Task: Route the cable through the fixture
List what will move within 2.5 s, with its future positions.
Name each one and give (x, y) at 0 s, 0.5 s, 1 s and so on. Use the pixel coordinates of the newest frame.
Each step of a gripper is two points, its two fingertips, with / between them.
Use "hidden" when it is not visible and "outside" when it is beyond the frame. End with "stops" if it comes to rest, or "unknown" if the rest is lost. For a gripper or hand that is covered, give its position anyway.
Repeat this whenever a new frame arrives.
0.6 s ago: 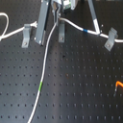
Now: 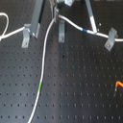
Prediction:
white cable with colored tape marks: (47, 36) (44, 34) (42, 33) (42, 33) (41, 34) (40, 37)
robot gripper: (55, 21)/(56, 22) (54, 17)/(55, 19) (53, 16)/(55, 17) (53, 17)/(54, 18) (54, 19)/(54, 21) (54, 23)/(54, 25)

